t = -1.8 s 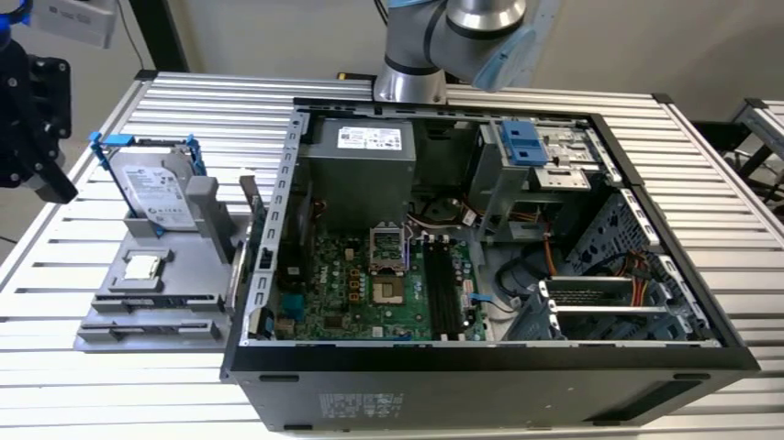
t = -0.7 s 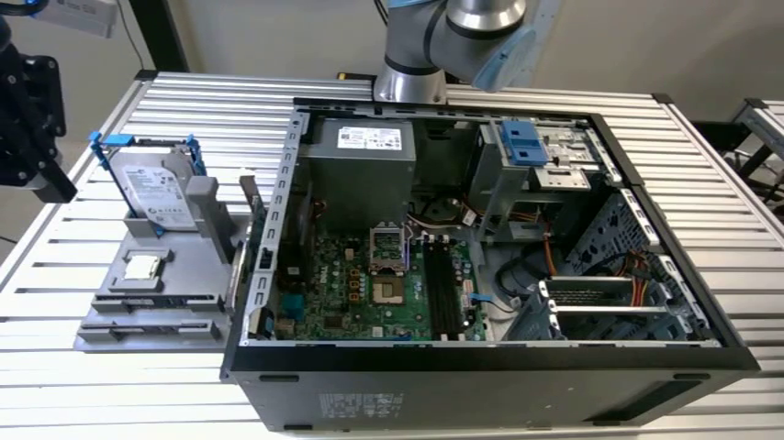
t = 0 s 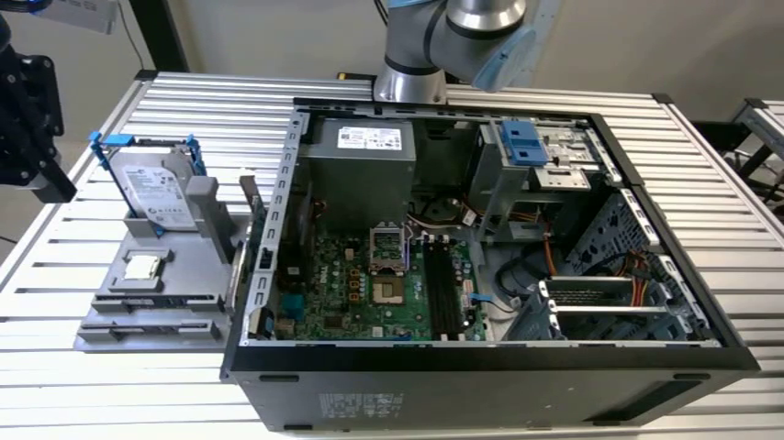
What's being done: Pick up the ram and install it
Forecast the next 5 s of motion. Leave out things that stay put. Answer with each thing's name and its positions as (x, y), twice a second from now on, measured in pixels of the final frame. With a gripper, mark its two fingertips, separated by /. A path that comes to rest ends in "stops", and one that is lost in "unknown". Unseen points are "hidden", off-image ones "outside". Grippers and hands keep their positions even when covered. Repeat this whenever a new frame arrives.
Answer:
gripper: (64, 197)/(64, 197) (64, 197)/(64, 197) (64, 197)/(64, 197) (64, 196)/(64, 196) (65, 195)/(65, 195) (75, 147)/(35, 224) (76, 146)/(36, 223) (77, 145)/(37, 221) (78, 146)/(39, 223) (80, 150)/(42, 227) (83, 155)/(46, 231)

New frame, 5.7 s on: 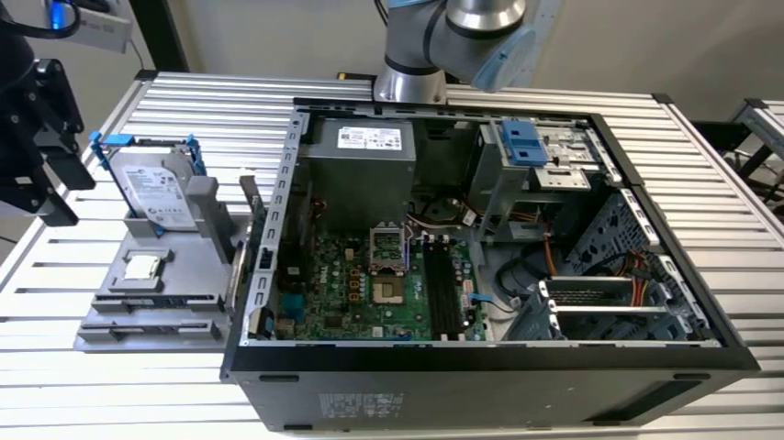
gripper: (86, 160)/(50, 236) (89, 165)/(54, 240) (91, 169)/(55, 245) (92, 173)/(57, 248) (94, 177)/(60, 252) (96, 180)/(62, 255) (99, 183)/(66, 258) (101, 187)/(68, 262) (102, 191)/(70, 266) (103, 196)/(71, 271) (104, 200)/(72, 276)

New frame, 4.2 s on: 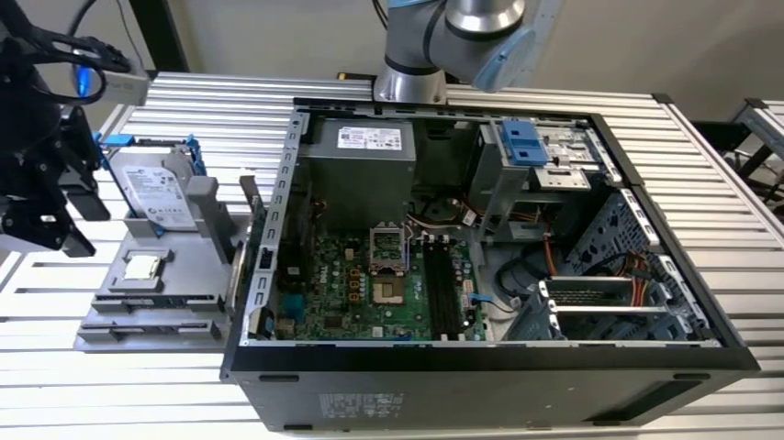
gripper: (102, 193)/(70, 268) (103, 198)/(71, 273) (104, 202)/(73, 277) (106, 205)/(75, 280) (108, 208)/(78, 283) (110, 211)/(80, 286) (112, 214)/(83, 288) (114, 217)/(84, 291) (115, 220)/(86, 295) (116, 223)/(87, 298) (117, 227)/(89, 302)

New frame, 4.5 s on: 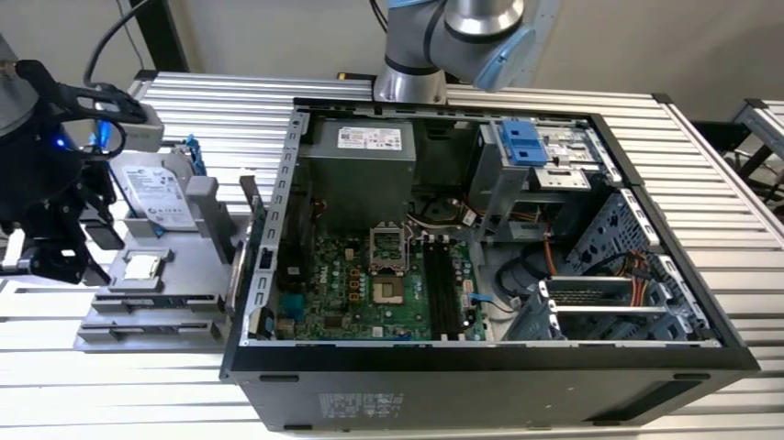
gripper: (116, 223)/(87, 298) (117, 227)/(89, 302) (118, 231)/(90, 305) (120, 234)/(91, 309) (121, 237)/(93, 311) (123, 239)/(96, 313) (124, 242)/(97, 316) (126, 246)/(99, 320) (127, 249)/(100, 324) (128, 254)/(102, 328) (129, 258)/(103, 332)

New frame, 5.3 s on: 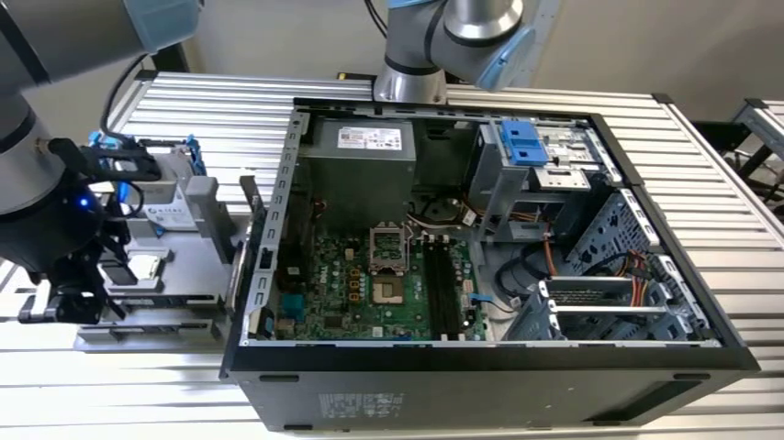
gripper: (130, 260)/(103, 334) (131, 263)/(105, 337) (133, 267)/(106, 341) (133, 271)/(107, 345) (134, 276)/(108, 351) (135, 280)/(109, 355) (136, 283)/(110, 358) (138, 286)/(112, 360) (139, 288)/(114, 362) (141, 290)/(117, 363) (144, 288)/(120, 360)

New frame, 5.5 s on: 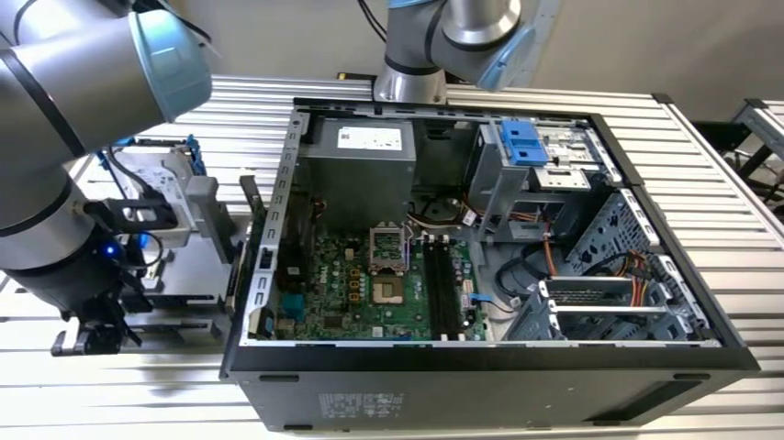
gripper: (145, 289)/(122, 360) (146, 290)/(122, 361) (146, 290)/(122, 361) (144, 290)/(120, 361) (143, 290)/(119, 361) (143, 290)/(119, 361) (136, 328)/(136, 328) stops

